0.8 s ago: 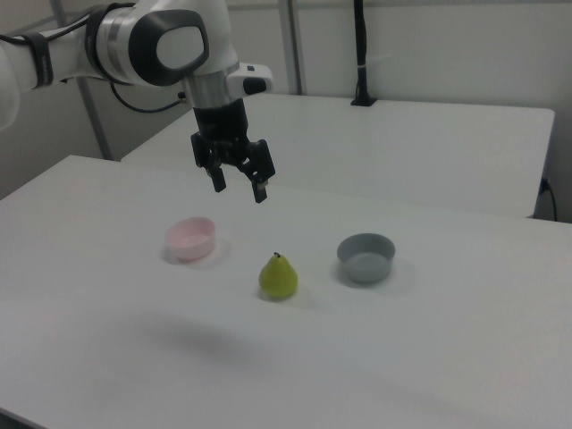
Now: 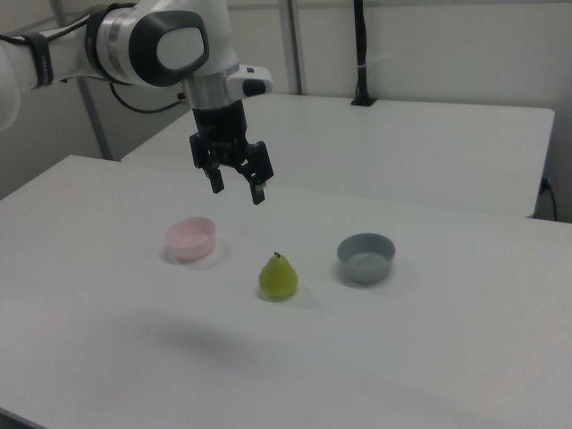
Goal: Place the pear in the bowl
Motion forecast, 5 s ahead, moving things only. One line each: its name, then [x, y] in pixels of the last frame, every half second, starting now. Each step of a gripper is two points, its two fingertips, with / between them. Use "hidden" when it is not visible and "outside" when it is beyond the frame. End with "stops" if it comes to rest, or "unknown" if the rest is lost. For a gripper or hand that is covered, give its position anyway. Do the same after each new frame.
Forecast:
green pear: [278, 277] [278, 277] [278, 277] [278, 277] [277, 269] [271, 236] [228, 215] [184, 207] [185, 218] [186, 229] [187, 232]
gripper: [259, 201]/[222, 192] [276, 218]/[240, 206] [303, 253]/[267, 245] [301, 274]/[265, 268] [299, 279]/[268, 274] [297, 238]/[265, 235] [234, 214]/[204, 211] [202, 215]/[174, 212] [201, 239]/[174, 237] [206, 219]/[176, 217] [203, 195]/[170, 190]

